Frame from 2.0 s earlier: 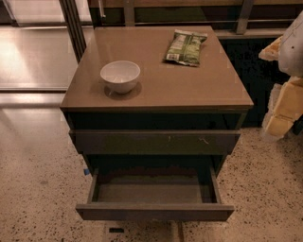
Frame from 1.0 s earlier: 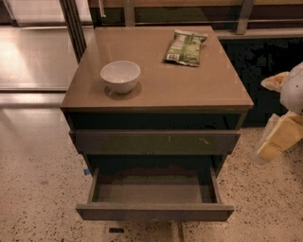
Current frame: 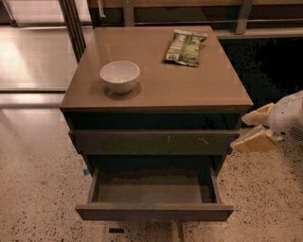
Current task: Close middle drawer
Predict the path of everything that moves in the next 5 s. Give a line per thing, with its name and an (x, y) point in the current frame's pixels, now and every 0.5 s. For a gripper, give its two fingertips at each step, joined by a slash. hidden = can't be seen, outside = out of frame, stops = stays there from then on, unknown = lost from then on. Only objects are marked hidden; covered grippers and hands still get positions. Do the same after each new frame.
robot gripper: (242, 119)/(232, 146) (238, 128)/(236, 134) (236, 144)/(236, 148) (232, 164)/(232, 169) (225, 176)/(225, 181) (220, 186)/(220, 190) (220, 190)/(219, 193) (218, 196)/(217, 200) (215, 201)/(214, 205) (214, 205)/(213, 208) (215, 207)/(214, 211)

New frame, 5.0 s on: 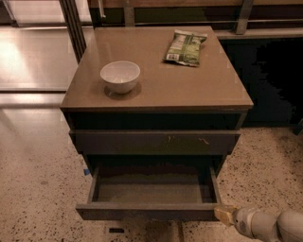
gray middle drawer: (155, 194) (155, 192) (155, 189) (155, 187) (154, 181) (155, 176) (155, 172) stops
robot gripper: (215, 207)/(214, 211) (216, 207)/(216, 210) (215, 204)/(215, 208) (213, 201)/(213, 204) (211, 198)/(211, 201) (206, 190)/(206, 193) (202, 180)/(202, 183) (200, 177)/(200, 180) (198, 176)/(198, 179) (205, 188)/(205, 191) (209, 200)/(209, 204)

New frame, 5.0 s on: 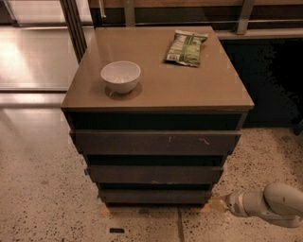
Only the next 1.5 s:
robot gripper: (209, 200)/(209, 204) (208, 199)/(208, 203) (210, 195)/(204, 208) (213, 190)/(201, 212)

